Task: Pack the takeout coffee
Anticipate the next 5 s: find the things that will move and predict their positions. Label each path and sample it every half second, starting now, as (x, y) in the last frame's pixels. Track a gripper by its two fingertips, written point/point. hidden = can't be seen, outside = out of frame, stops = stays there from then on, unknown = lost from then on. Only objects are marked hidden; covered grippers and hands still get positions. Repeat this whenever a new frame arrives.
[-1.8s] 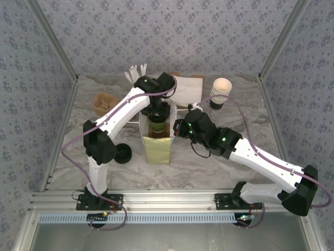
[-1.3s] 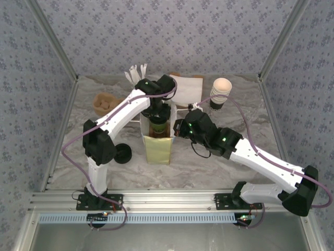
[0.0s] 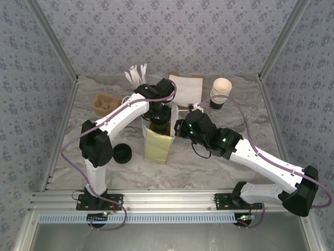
robot's left gripper: (153, 116)/(164, 118) (153, 115)/(164, 117) (152, 116)/(164, 118) (153, 118)/(165, 120) (154, 119)/(165, 121) (154, 119)/(165, 121) (154, 119)/(165, 121) (154, 119)/(165, 121) (151, 119)/(167, 121) (148, 109)/(168, 111) (137, 95)/(159, 96)

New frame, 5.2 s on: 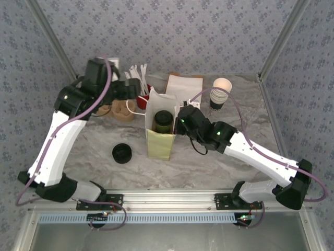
robot's left gripper: (114, 86)/(136, 85) (105, 86)/(117, 81) (115, 78)/(124, 74) (125, 76)/(130, 74) (126, 74)/(131, 73) (130, 75)/(133, 75) (131, 75)/(134, 75) (131, 76)/(133, 75) (132, 75)/(133, 74) (127, 73)/(133, 71) (121, 70)/(127, 68)
robot's right gripper: (178, 121)/(179, 121) (182, 117)/(186, 117) (192, 110)/(201, 111) (207, 108)/(216, 110) (211, 110)/(220, 113) (213, 111)/(222, 114) stops

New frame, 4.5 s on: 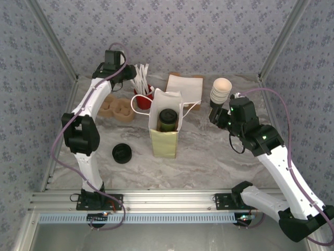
white wrapped straw: (136, 86) (135, 85) (135, 86) (135, 86) (133, 83) (138, 81) (145, 80) (156, 94) (158, 111) (157, 117) (158, 120)
robot's left gripper: (127, 73)/(133, 71) (121, 70)/(127, 68) (124, 72)/(127, 71) (126, 72)/(126, 71) (125, 62)/(125, 62) (116, 47)/(117, 47) (124, 48)/(125, 48) (151, 69)/(151, 69) (153, 94)/(153, 94) (154, 101)/(154, 101) (147, 101)/(160, 103)
robot's right gripper: (213, 113)/(223, 116) (213, 113)/(222, 116) (214, 112)/(223, 116) (214, 112)/(223, 116) (214, 113)/(223, 117) (214, 114)/(223, 118) (215, 109)/(225, 112) (214, 88)/(223, 91) (191, 77)/(199, 78) (180, 82)/(187, 82) (178, 86)/(186, 86)

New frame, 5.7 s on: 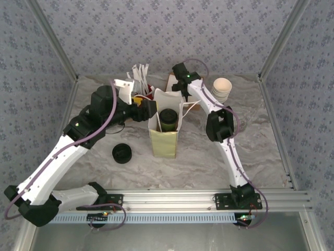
white paper napkin: (184, 90) (184, 90) (184, 90) (182, 82) (178, 63) (166, 71) (154, 88) (152, 94) (154, 101) (158, 105) (162, 109)
robot's left gripper: (142, 100)/(156, 103) (141, 102)/(155, 105) (141, 102)/(155, 105) (141, 102)/(155, 105) (141, 102)/(155, 105) (132, 103)/(147, 105) (122, 104)/(138, 105) (122, 100)/(139, 102) (123, 100)/(140, 103) (126, 101)/(142, 103) (127, 100)/(144, 103)
robot's right gripper: (177, 94)/(187, 92) (179, 96)/(188, 95) (182, 95)/(185, 95) (183, 89)/(184, 89) (184, 66)/(184, 66) (177, 66)/(177, 65) (162, 94)/(163, 94) (164, 91)/(164, 91) (162, 104)/(162, 104) (172, 112)/(172, 112) (172, 116)/(173, 116)

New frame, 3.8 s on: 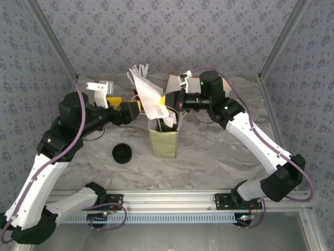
white paper napkin: (153, 100) (157, 104) (161, 108) (164, 111) (166, 113) (168, 114) (168, 113) stops
robot's left gripper: (122, 100)/(139, 102) (125, 101)/(142, 103) (127, 101)/(144, 103) (127, 102)/(144, 104) (127, 103)/(143, 105) (127, 103)/(144, 106) (127, 103)/(144, 106) (126, 104)/(142, 107) (126, 106)/(143, 108) (105, 103)/(124, 100) (83, 125)/(102, 119)
robot's right gripper: (161, 101)/(161, 101) (168, 109)/(168, 109) (174, 114)/(174, 114) (171, 118)/(172, 118) (171, 121)/(171, 121) (164, 112)/(172, 111) (162, 104)/(168, 104) (163, 115)/(167, 114) (163, 110)/(168, 109) (190, 90)/(202, 89) (231, 124)/(251, 130)

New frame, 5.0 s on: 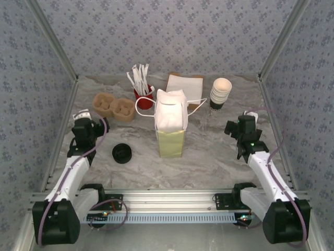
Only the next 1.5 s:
robot's left gripper: (83, 125)/(102, 119) (83, 131)/(101, 125) (92, 124)/(109, 120) (93, 121)/(110, 118)
robot's right gripper: (232, 124)/(251, 130) (230, 122)/(248, 127) (226, 119)/(244, 121) (225, 119)/(243, 121)

